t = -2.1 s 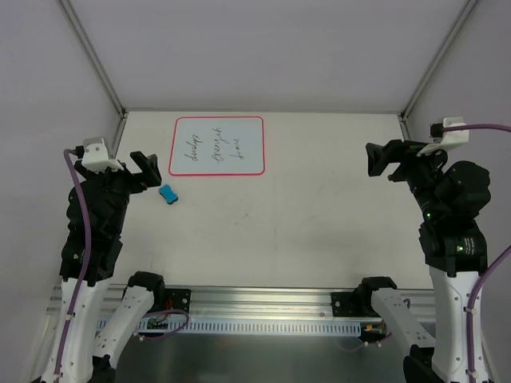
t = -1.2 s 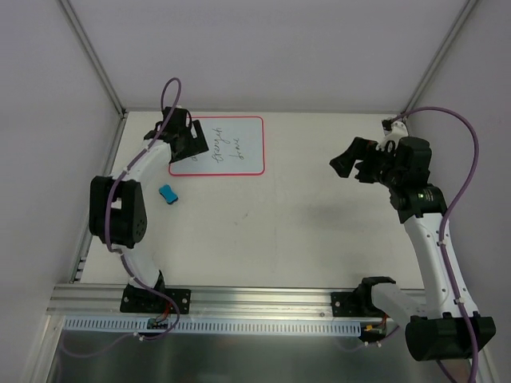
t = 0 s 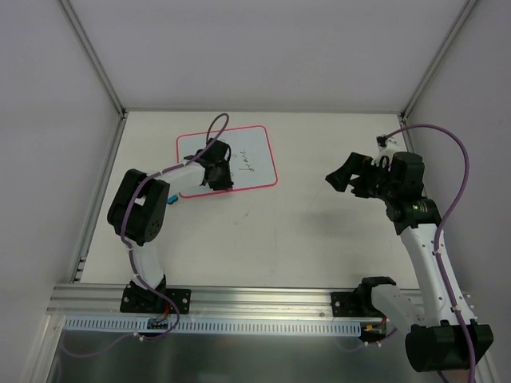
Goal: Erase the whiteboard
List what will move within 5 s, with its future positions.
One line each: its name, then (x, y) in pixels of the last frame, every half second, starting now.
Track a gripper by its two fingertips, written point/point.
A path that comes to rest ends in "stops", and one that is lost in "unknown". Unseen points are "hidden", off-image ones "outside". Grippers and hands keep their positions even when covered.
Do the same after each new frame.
red-framed whiteboard: (227, 161) (242, 196) (246, 213) stops
blue eraser: (168, 194) hidden (168, 194) hidden hidden (168, 194) (168, 194) (169, 196) (191, 205) (215, 212) (216, 213)
left gripper: (230, 188)/(219, 190) (252, 226)/(238, 227) (242, 228)/(229, 214) (217, 196)/(204, 174) (197, 189)/(170, 191) (182, 183)/(151, 198) (175, 187)/(158, 195) (174, 190)/(162, 196) (196, 199)/(183, 203) (223, 207)/(207, 208) (224, 209)/(208, 209)
right gripper: (339, 191)/(326, 178) (326, 197)/(326, 191) (305, 205)/(322, 207) (298, 215)/(309, 216) (302, 217)/(310, 219) stops

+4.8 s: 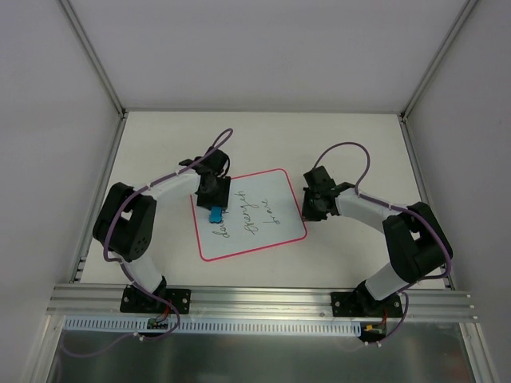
blue eraser: (216, 213) (215, 214) (217, 207) (228, 225) (204, 203) (220, 212) (209, 214) (219, 223) (212, 226) (226, 237) (227, 236)
left gripper: (225, 208)/(208, 208) (221, 211)/(208, 211) (224, 204)/(210, 203) (235, 223)/(220, 221) (212, 200)/(196, 200) (227, 209)/(212, 208) (215, 210)/(202, 211) (226, 220)/(212, 220) (218, 222)/(205, 223) (233, 233)/(219, 233) (235, 231)/(220, 231)

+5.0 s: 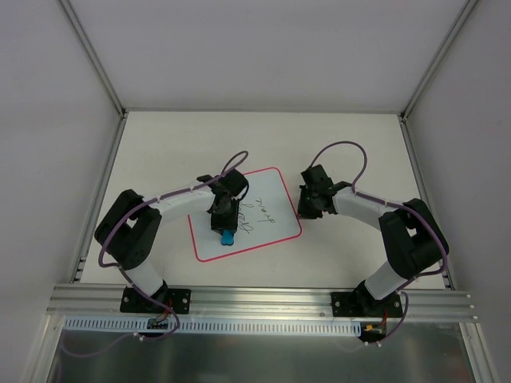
blue eraser: (228, 236) (221, 212) (227, 184) (230, 188) (231, 194) (224, 196) (227, 208) (225, 215) (238, 222) (246, 212) (248, 193)
left gripper: (235, 231)/(220, 231) (229, 207)/(214, 207) (235, 180)/(220, 180) (237, 184)/(223, 184) (238, 191)/(223, 189) (231, 193)/(217, 191) (235, 205)/(220, 203) (232, 211)/(218, 210) (245, 219)/(231, 216) (254, 209)/(239, 206) (255, 191)/(241, 188)

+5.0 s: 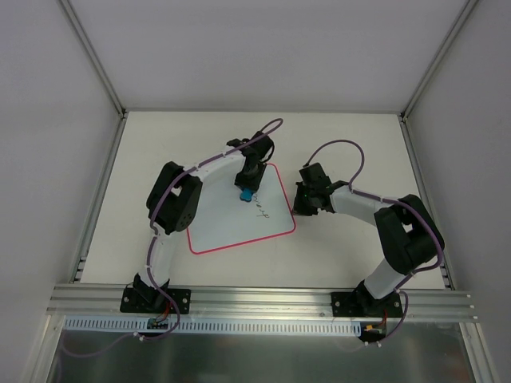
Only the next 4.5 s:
blue eraser: (248, 193) (259, 214) (245, 202) (261, 215) (270, 223) (233, 204) (178, 189) (160, 187) stops
left gripper: (255, 191)/(241, 188) (266, 212)/(252, 208) (252, 199)/(239, 196) (268, 213)/(255, 209) (277, 221)/(264, 218) (240, 200)/(226, 200) (184, 182)/(170, 186) (169, 179)/(147, 191) (155, 162)/(130, 153) (131, 143)/(99, 127)
right gripper: (293, 213)/(298, 215) (293, 213)/(298, 215) (293, 213)/(298, 215) (293, 213)/(298, 215) (293, 213)/(298, 215) (293, 214)/(299, 216) (295, 214)/(306, 215) (304, 211)/(318, 211) (334, 183)/(351, 186) (368, 168)/(387, 173)

